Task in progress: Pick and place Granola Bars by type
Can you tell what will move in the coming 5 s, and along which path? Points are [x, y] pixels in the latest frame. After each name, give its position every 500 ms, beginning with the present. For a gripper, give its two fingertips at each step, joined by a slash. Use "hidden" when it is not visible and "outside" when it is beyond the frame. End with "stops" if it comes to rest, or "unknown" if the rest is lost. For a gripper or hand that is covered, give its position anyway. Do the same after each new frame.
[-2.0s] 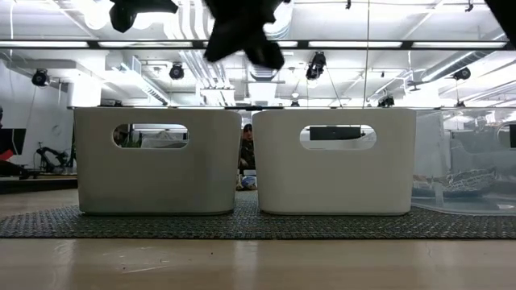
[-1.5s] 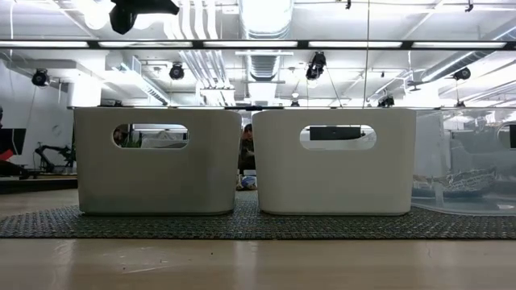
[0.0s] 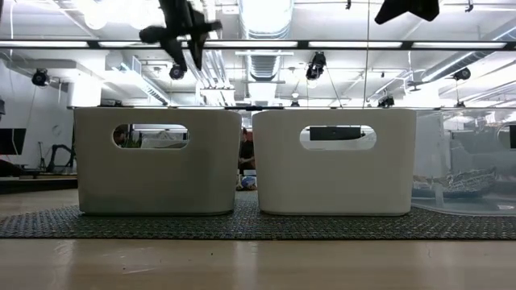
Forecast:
robot's left gripper: [187, 72]/[199, 71] [191, 114]/[203, 114] [185, 115]/[198, 115] [174, 132]/[187, 132] [170, 156]/[184, 155] [161, 176]/[176, 175] [167, 182]/[181, 180] [165, 187]/[179, 186] [166, 187]/[171, 187] [170, 186]/[172, 186] [188, 149]/[190, 148]

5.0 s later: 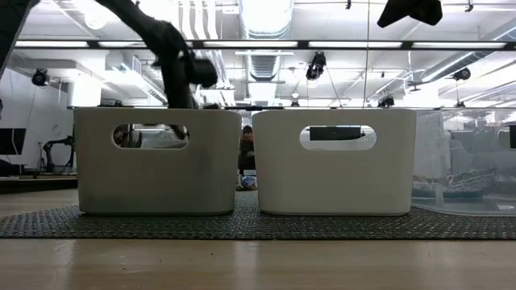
blue and silver wrapped granola bar: hidden [208, 85] [214, 63] [222, 16] hidden hidden hidden hidden hidden hidden hidden
robot's left gripper: [188, 149]/[190, 148] [209, 90]/[210, 90] [215, 73]/[216, 72] [229, 21]/[230, 20] outside outside outside outside outside outside outside
robot's right gripper: [380, 27]/[380, 27] outside outside outside outside outside outside outside outside outside outside

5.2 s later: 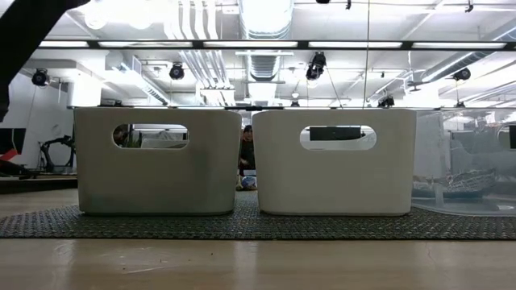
blue and silver wrapped granola bar: hidden [410, 3] [419, 41] [424, 77] [428, 118] [435, 184] stops
robot's left gripper: outside outside [420, 36]/[422, 33] [424, 97]/[426, 94] [414, 116]/[416, 113] [404, 126]/[411, 116] [405, 118]/[408, 113] [406, 93]/[406, 93] [374, 24]/[374, 24] outside outside

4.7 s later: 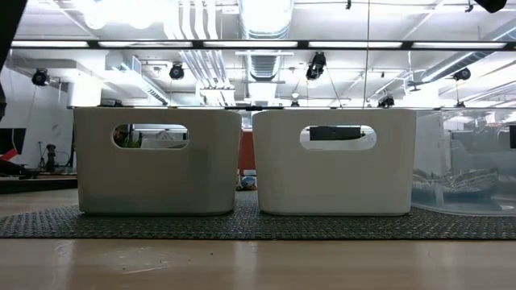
robot's right gripper: outside outside outside outside [409, 1]/[409, 1] [373, 23]/[374, 24] [346, 62]/[356, 69] [320, 104]/[337, 110] [307, 141]/[323, 144] [304, 162]/[321, 165] [299, 171]/[316, 174]

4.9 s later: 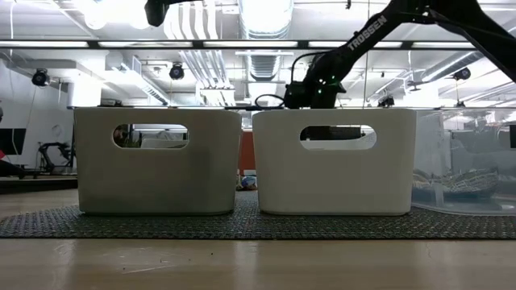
blue wrapped granola bar: hidden hidden hidden hidden hidden hidden hidden [298, 59] [320, 67] [318, 101] hidden
robot's right gripper: [299, 168]/[317, 171] [299, 178]/[316, 181] [300, 181]/[315, 183] [304, 181]/[312, 183] [307, 182]/[309, 182] [310, 176]/[312, 176] [303, 118]/[304, 118] [291, 61]/[292, 62] [312, 72]/[312, 73] [311, 106]/[311, 107] [311, 109]/[312, 110]

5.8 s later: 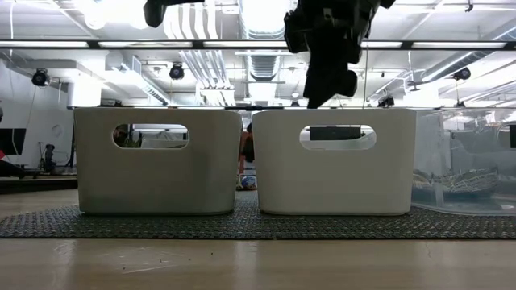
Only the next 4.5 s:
robot's left gripper: outside [203, 10]/outside [202, 15]/[205, 5] [199, 44]/[205, 38] [212, 65]/[221, 59] [209, 104]/[223, 100] [205, 144]/[220, 144] [201, 162]/[216, 163] [191, 175]/[207, 177] [201, 175]/[216, 175]
robot's right gripper: [306, 99]/[309, 109] [300, 68]/[304, 84] [321, 37]/[322, 43] [347, 37]/[349, 41] [353, 41]/[357, 49] [353, 44]/[358, 51] [356, 47]/[362, 54] [360, 60]/[366, 67] stops

